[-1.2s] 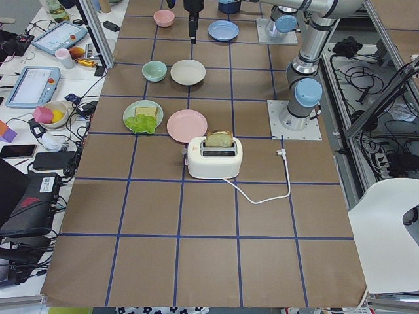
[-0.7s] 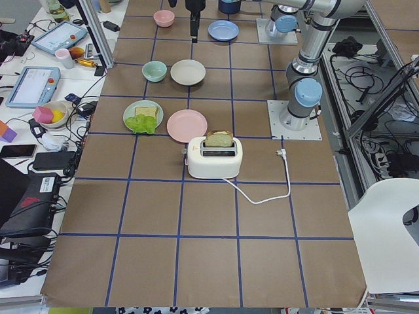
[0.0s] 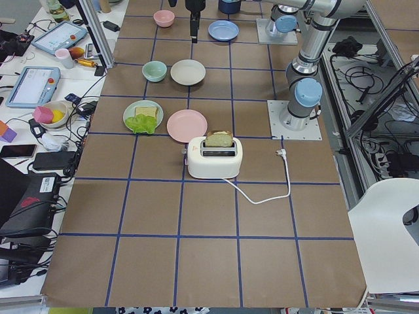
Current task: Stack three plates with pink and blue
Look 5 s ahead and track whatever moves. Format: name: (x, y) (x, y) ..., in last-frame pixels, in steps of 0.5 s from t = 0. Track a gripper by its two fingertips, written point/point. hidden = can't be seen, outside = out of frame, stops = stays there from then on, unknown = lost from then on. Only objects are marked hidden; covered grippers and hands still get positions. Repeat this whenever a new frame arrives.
pink plate: (187, 126) (187, 126) (187, 126) (187, 126) (187, 125) (187, 121) (186, 116) (185, 110) (181, 80) (183, 77) (186, 74)
robot's left gripper: (195, 44)/(196, 31) (194, 44)/(196, 31) (193, 50)/(194, 36) (188, 81)/(188, 67) (189, 108)/(191, 96) (191, 116)/(192, 108) (191, 111)/(191, 111) (189, 95)/(189, 94) (185, 68)/(185, 68) (189, 58)/(189, 57) (193, 57)/(193, 57)
robot's right gripper: outside outside outside (212, 1)/outside (220, 18)/(223, 11) (222, 24)/(224, 18) (221, 26)/(223, 21) (222, 25)/(223, 23) (223, 24)/(223, 24) (221, 20)/(221, 19) (216, 9)/(216, 8)

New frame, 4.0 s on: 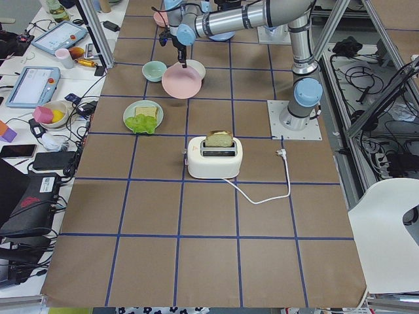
pink plate: (181, 80) (183, 77) (186, 74) (188, 71) stops
blue plate: (221, 30) hidden hidden hidden hidden hidden (188, 60) (188, 61) (188, 63) (188, 65) (188, 67)
robot's left gripper: (185, 68)/(185, 68) (189, 58)/(189, 57) (193, 57)/(193, 57) (187, 56)/(190, 49) (180, 56)/(182, 44) (191, 45)/(194, 33) (196, 45)/(197, 32) stops
robot's right gripper: (223, 24)/(223, 24) (221, 20)/(221, 19) (216, 9)/(216, 8) (212, 4)/(212, 3) (206, 8)/(206, 8) (199, 29)/(199, 29) (196, 49)/(196, 49) (197, 56)/(197, 56) (195, 54)/(195, 54) (194, 54)/(194, 54) (189, 53)/(191, 49)

